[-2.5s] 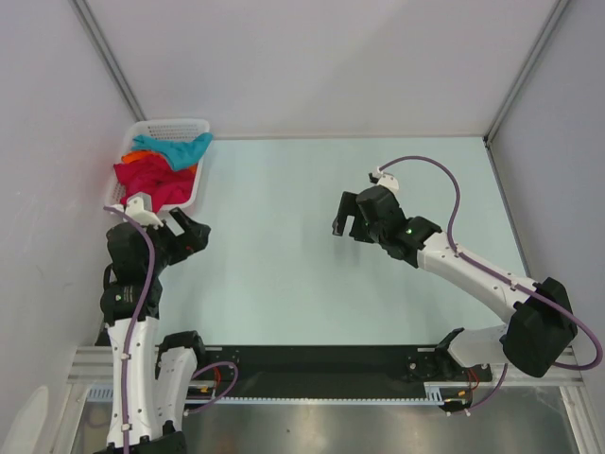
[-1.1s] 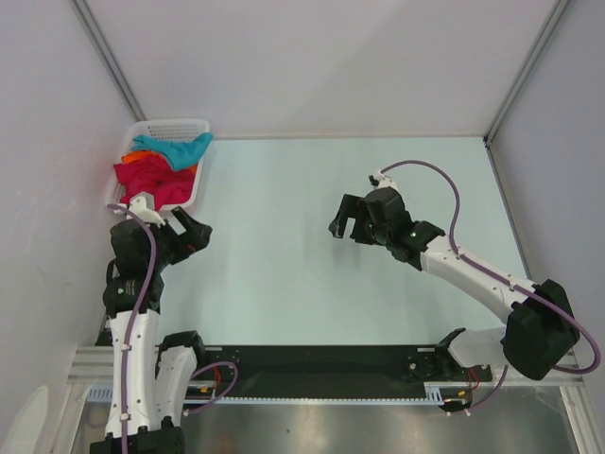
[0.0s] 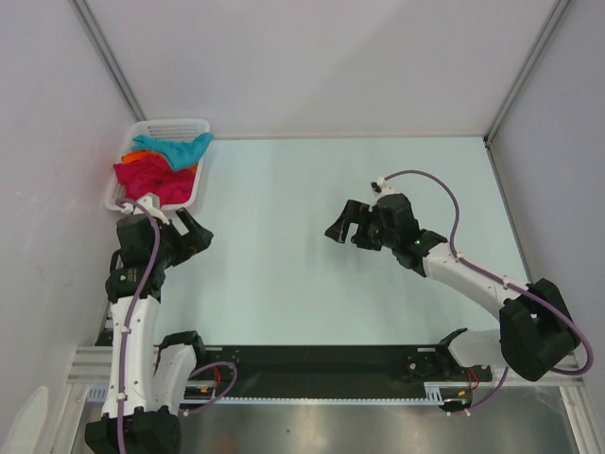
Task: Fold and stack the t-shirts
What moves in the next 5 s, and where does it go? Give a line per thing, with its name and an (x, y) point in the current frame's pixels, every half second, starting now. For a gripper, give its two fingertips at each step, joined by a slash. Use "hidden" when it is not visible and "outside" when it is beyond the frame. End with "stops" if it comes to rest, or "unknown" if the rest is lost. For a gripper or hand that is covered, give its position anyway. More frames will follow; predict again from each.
robot's left gripper: (183, 248)/(210, 233) (183, 249)/(210, 234) (177, 241)/(206, 228) (171, 242)/(201, 227) (174, 240)/(204, 226) (168, 236)/(190, 215) (147, 212)/(174, 194) (174, 207)/(205, 206) (173, 205)/(199, 204) (174, 201)/(200, 199) (171, 185)/(198, 180)
robot's right gripper: (327, 232)/(351, 237) (326, 234)/(350, 240) (315, 227)/(337, 233) (241, 235)/(261, 234) (234, 253)/(255, 252) (263, 263)/(287, 259) (273, 268)/(297, 261) (273, 274)/(298, 266) (277, 269)/(302, 260) (280, 266)/(305, 257) (281, 265)/(307, 256)

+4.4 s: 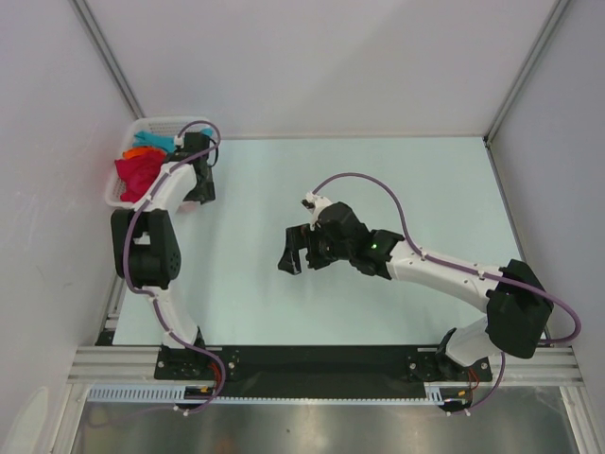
white plastic basket: (159, 164) (159, 164) (160, 164) (162, 164) (219, 168) (345, 175) (359, 182) (352, 187) (346, 191) stops
red t-shirt: (153, 178) (153, 178) (154, 177) (155, 177) (209, 176) (328, 176) (343, 183) (340, 186) (335, 193) (330, 196) (330, 197)
orange t-shirt: (157, 158) (157, 158) (158, 158) (159, 157) (219, 155) (350, 153) (363, 161) (363, 164) (359, 170) stops
teal t-shirt: (175, 146) (175, 146) (176, 145) (177, 145) (234, 141) (360, 137) (378, 148) (377, 148) (376, 155) stops
robot's left gripper: (174, 204)/(200, 202) (169, 188)/(196, 183) (182, 195)/(207, 192) (199, 194)/(200, 194) (238, 190)/(240, 190) (348, 215)/(350, 216) (351, 224)/(354, 225) (352, 227)/(357, 229) (341, 234)/(360, 240) (325, 212)/(347, 216) (312, 179)/(338, 184)
robot's right gripper: (279, 266)/(305, 257) (280, 265)/(306, 256) (284, 263)/(310, 255) (285, 263)/(311, 255) (306, 250)/(334, 247) (335, 230)/(365, 234) (337, 229)/(367, 234) (337, 229)/(366, 234) (335, 229)/(365, 234) (335, 230)/(364, 235) (333, 234)/(363, 239)

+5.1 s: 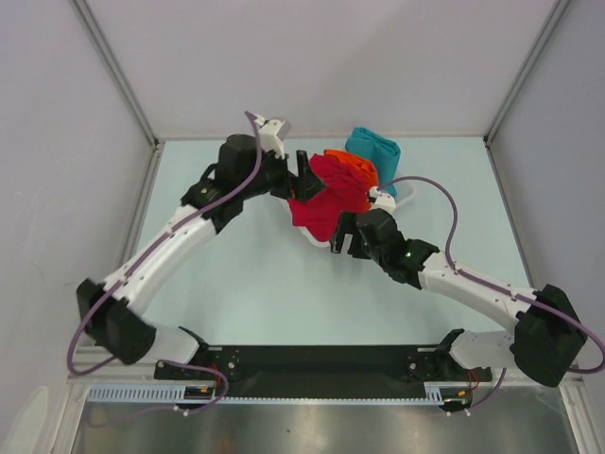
white plastic basket: (346, 191) (341, 191) (339, 190) (337, 187) (336, 185) (335, 184) (332, 182) (328, 176) (325, 174) (325, 172) (327, 169)
red t-shirt: (330, 197) (322, 191) (320, 189) (316, 185) (316, 183) (315, 182) (312, 179) (306, 172) (303, 169) (303, 166) (304, 161)
orange t-shirt: (356, 171) (353, 167) (352, 166) (351, 163) (351, 162) (350, 160) (347, 157) (342, 151) stops
teal t-shirt: (375, 158) (374, 161) (374, 161) (374, 159) (374, 157) (373, 155) (372, 154) (368, 151) (365, 148) stops
robot's left gripper: (297, 178)/(324, 184) (249, 212)/(278, 214) (241, 215)/(270, 215) (238, 222)/(265, 220) (236, 223)/(263, 220) (238, 223)/(264, 221) (240, 225)/(266, 223) (238, 224)/(264, 222) (237, 225)/(263, 223) (239, 228)/(264, 227) (234, 231)/(261, 234)
robot's right gripper: (332, 239)/(361, 242) (312, 241)/(340, 243) (315, 247)/(343, 250) (323, 237)/(350, 242) (351, 232)/(351, 232) (342, 221)/(363, 226) (329, 208)/(351, 213) (317, 206)/(338, 211) (315, 201)/(336, 207) (301, 208)/(321, 215) (292, 198)/(313, 205)

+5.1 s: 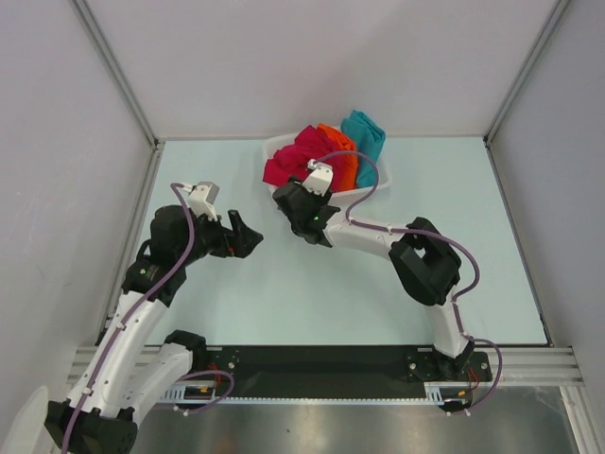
white plastic basket: (327, 168) (324, 160) (322, 155) (322, 155) (322, 155) (322, 155) (322, 155) (322, 153) (325, 155) (338, 164) (378, 172)
red t-shirt: (304, 160) (302, 154) (301, 149) (301, 149) (301, 149) (301, 149) (301, 149) (301, 149) (307, 156) (327, 171) (364, 173)
orange t-shirt: (341, 151) (340, 145) (339, 141) (339, 141) (339, 141) (339, 141) (339, 141) (339, 139) (339, 137) (350, 150) (393, 158)
teal t-shirt: (364, 145) (363, 138) (362, 133) (362, 133) (362, 133) (362, 133) (362, 133) (361, 131) (359, 126) (367, 133) (414, 150)
robot's right gripper: (291, 195)/(313, 202) (302, 188)/(318, 195) (302, 186)/(321, 193) (297, 175)/(317, 182) (299, 172)/(318, 180) (302, 185)/(321, 192) (300, 180)/(319, 187) (302, 181)/(316, 186) (319, 186)/(320, 186) (359, 203)/(359, 204) (390, 218)/(390, 218)

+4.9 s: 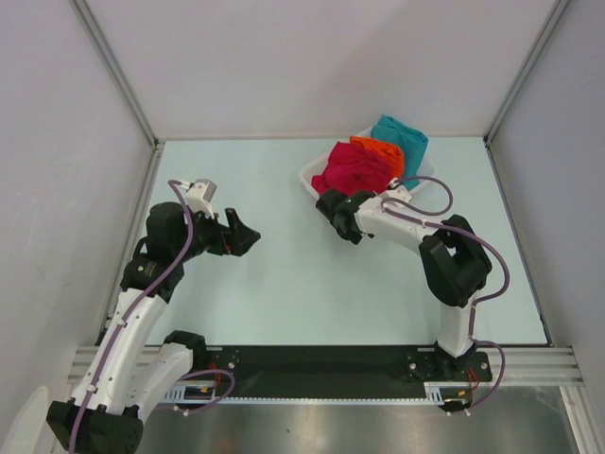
white plastic basket: (368, 168) (414, 185) (442, 176) (446, 172) (435, 170) stops
red t-shirt: (354, 171) (398, 179) (424, 171) (428, 167) (415, 166) (414, 166) (416, 168) stops
orange t-shirt: (382, 155) (431, 168) (459, 161) (463, 156) (452, 160) stops
teal t-shirt: (402, 146) (455, 163) (482, 158) (488, 153) (476, 151) stops
robot's left gripper: (231, 229)/(258, 233) (233, 229)/(259, 234) (234, 229)/(259, 234) (235, 230)/(260, 234) (237, 231)/(261, 233) (244, 204)/(263, 207) (239, 174)/(241, 178) (230, 175)/(228, 186) (231, 178)/(229, 188) (236, 182)/(238, 189) (251, 201)/(261, 200)
robot's right gripper: (382, 215)/(383, 215) (419, 228)/(420, 229) (441, 220)/(441, 220) (442, 212)/(442, 213) (410, 187)/(421, 196) (398, 190)/(413, 199) (360, 205)/(376, 211) (352, 206)/(369, 211) (354, 208)/(370, 212) (355, 208)/(373, 213) (370, 205)/(388, 211)

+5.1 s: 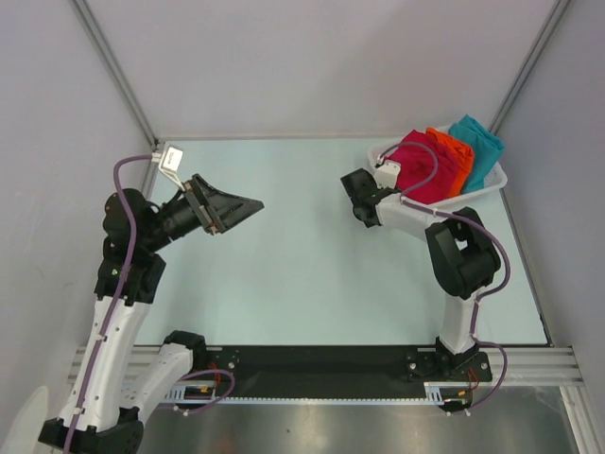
white plastic basket: (437, 168) (444, 165) (445, 165) (445, 165) (447, 164) (451, 162) (453, 161) (459, 158) (460, 158) (461, 157) (465, 154)
red t-shirt: (420, 167) (426, 167) (428, 165) (430, 164) (432, 163) (433, 162) (436, 161) (445, 162) (446, 162) (447, 159) (450, 156)
orange t-shirt: (455, 158) (461, 154) (462, 154) (462, 154) (463, 154) (465, 151) (467, 150) (473, 149) (474, 149) (474, 149) (478, 145)
teal t-shirt: (477, 149) (483, 145) (483, 145) (483, 145) (483, 144) (485, 142) (486, 141) (490, 139) (491, 139) (491, 138) (495, 135)
robot's left gripper: (251, 202)/(261, 201) (255, 208)/(267, 205) (257, 210)/(269, 208) (261, 216)/(271, 214) (260, 221)/(271, 220) (260, 223)/(272, 223) (260, 225)/(272, 225) stops
robot's right gripper: (371, 205)/(389, 211) (390, 219)/(407, 227) (381, 211)/(400, 218) (381, 194)/(401, 201) (379, 185)/(399, 189) (381, 190)/(400, 192) (385, 189)/(404, 193) (401, 192)/(421, 198) (388, 174)/(409, 181) (383, 167)/(403, 172) (394, 177)/(414, 182)

